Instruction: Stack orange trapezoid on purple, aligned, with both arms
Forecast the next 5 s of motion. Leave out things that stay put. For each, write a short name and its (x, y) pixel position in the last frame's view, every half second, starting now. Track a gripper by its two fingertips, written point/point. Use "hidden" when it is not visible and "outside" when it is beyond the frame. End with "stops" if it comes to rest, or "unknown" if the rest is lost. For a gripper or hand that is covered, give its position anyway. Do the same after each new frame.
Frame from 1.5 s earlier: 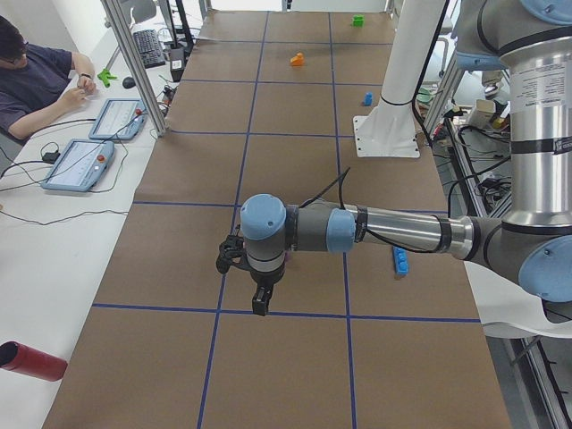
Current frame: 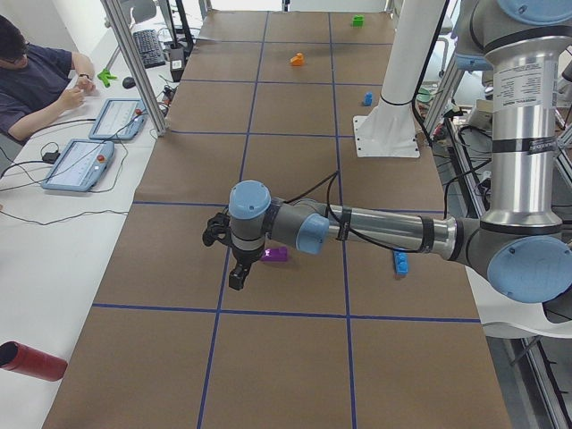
purple trapezoid block: (274, 255) (274, 255) (274, 255) (274, 255) (274, 255) (276, 235) (279, 195) (281, 156) (284, 143) (287, 133) (288, 131)
robot's left gripper: (240, 284)/(254, 258) (253, 271)/(263, 247) (266, 263)/(270, 240) (272, 262)/(275, 240) (276, 261)/(277, 249) (276, 244)/(278, 236) (277, 200)/(279, 192) (285, 151)/(287, 145) (289, 132)/(290, 127) stops

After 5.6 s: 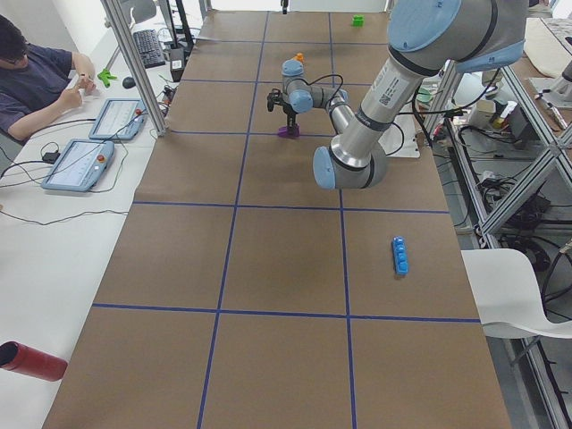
robot's left gripper: (291, 134)/(292, 129) (291, 135)/(292, 127) (291, 130)/(292, 117) (289, 128)/(295, 115) (274, 154)/(286, 139) (262, 189)/(280, 173) (261, 195)/(280, 178) (261, 195)/(280, 179) (261, 195)/(280, 179) (262, 198)/(281, 181) (256, 221)/(271, 200)
robot's right gripper: (283, 16)/(281, 9) (283, 16)/(281, 9) (283, 18)/(282, 11) (284, 30)/(284, 23) (286, 46)/(287, 39) (291, 54)/(291, 46) (296, 59)/(296, 50) (299, 62)/(297, 54) (298, 64)/(297, 58) (296, 65)/(295, 62) (288, 67)/(288, 64)

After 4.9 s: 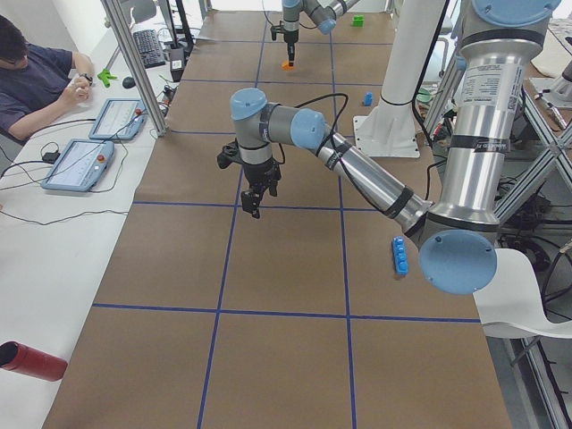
orange trapezoid block: (289, 64) (285, 73) (283, 84) (286, 98) (289, 112) (290, 121) stops
robot's left gripper: (257, 217)/(273, 197) (259, 236)/(271, 210) (265, 241)/(277, 214) (267, 243)/(278, 216) stops
robot's right gripper: (289, 67)/(289, 64) (281, 71)/(281, 68) (286, 88)/(287, 85) (290, 110)/(291, 106) (292, 119)/(293, 114) (291, 122)/(292, 117) (291, 122)/(292, 118) (291, 123)/(293, 118) (292, 123)/(293, 118) (292, 125)/(293, 120) (293, 128)/(294, 123)

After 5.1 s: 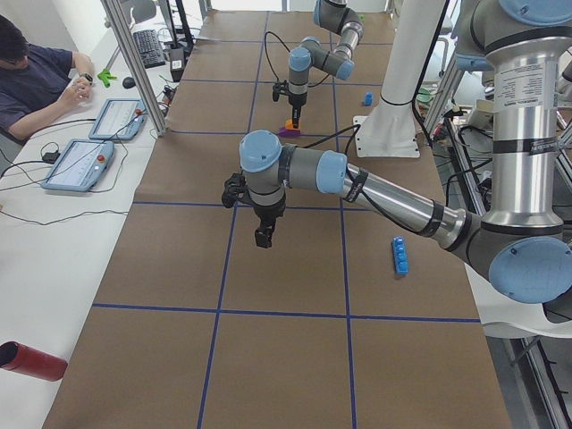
robot's left gripper: (268, 244)/(279, 217) (268, 244)/(279, 217) (270, 251)/(280, 223) (275, 285)/(284, 255) (268, 308)/(277, 276) (268, 309)/(277, 276) (269, 309)/(278, 276) (270, 309)/(279, 276) (270, 308)/(279, 276) (273, 314)/(280, 281) (273, 317)/(281, 284)
robot's right gripper: (293, 128)/(294, 123) (292, 131)/(294, 120) (285, 125)/(288, 112) (271, 105)/(275, 93) (266, 73)/(268, 62) (266, 37)/(263, 28) (280, 10)/(275, 2) (294, 1)/outside stops

